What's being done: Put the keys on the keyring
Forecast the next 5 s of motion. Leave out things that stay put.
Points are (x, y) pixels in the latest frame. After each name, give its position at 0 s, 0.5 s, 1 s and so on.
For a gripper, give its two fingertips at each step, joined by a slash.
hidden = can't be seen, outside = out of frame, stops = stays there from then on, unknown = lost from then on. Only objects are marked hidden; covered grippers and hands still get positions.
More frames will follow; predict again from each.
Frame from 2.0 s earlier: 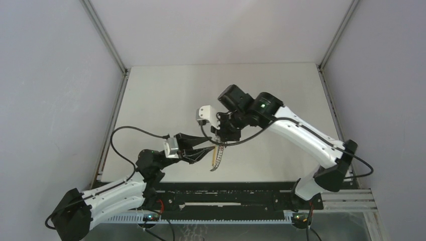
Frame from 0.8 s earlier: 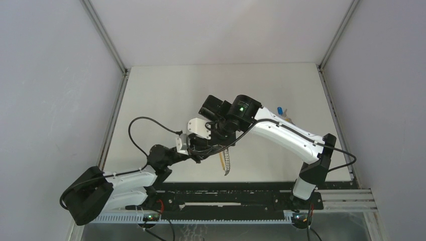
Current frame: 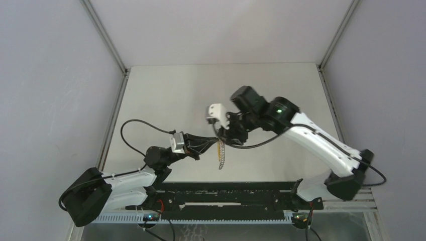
robot's left gripper: (218, 138)/(218, 138) (214, 135)/(214, 135) (213, 134)/(213, 134) (211, 133)/(211, 133) (211, 133)/(211, 133) (214, 138)/(214, 138) (215, 140)/(215, 140) (215, 140)/(215, 140) (215, 140)/(215, 140) (213, 135)/(215, 141) (216, 138)/(218, 144)
robot's right gripper: (226, 142)/(227, 136) (224, 137)/(225, 131) (216, 137)/(217, 131) (217, 135)/(217, 131) (222, 132)/(224, 126) (221, 134)/(221, 129) (220, 139)/(219, 135) (218, 141)/(217, 138) (217, 141)/(217, 140) (220, 136)/(220, 135) (226, 141)/(226, 141)

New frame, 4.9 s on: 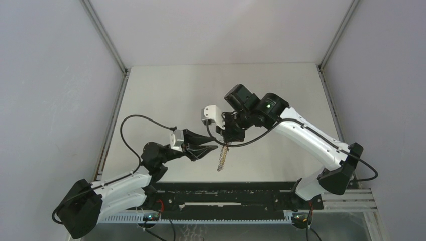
robot's left gripper: (216, 138)/(217, 145) (219, 140)/(221, 145) (222, 142)/(223, 146) (224, 144)/(224, 144) (223, 143)/(223, 143) (221, 142)/(221, 142) stops

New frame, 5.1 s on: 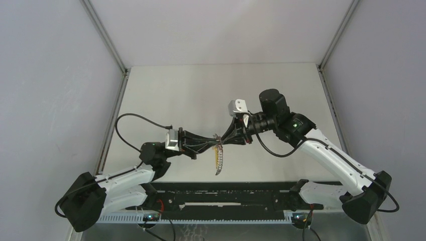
large metal keyring with yellow grip: (218, 155) (218, 155) (218, 155) (218, 156) (218, 156) (218, 156) (219, 154) (219, 150) (213, 149) (216, 144) (216, 144)
robot's left gripper: (219, 140)/(219, 140) (219, 140)/(219, 140) (218, 141)/(218, 141) (218, 141)/(218, 141) (218, 141)/(218, 141) (219, 142)/(219, 142) (219, 142)/(219, 142) (220, 137)/(220, 137) (213, 136)/(213, 136) (203, 120)/(218, 126) (165, 116)/(183, 119)
robot's right gripper: (221, 142)/(221, 139) (222, 140)/(222, 140) (224, 144)/(224, 143) (224, 144)/(224, 140) (221, 141)/(221, 141) (221, 143)/(221, 142) (223, 144)/(223, 141) (236, 133)/(242, 124) (248, 127)/(262, 120) (264, 122)/(286, 119) (281, 126)/(303, 125)

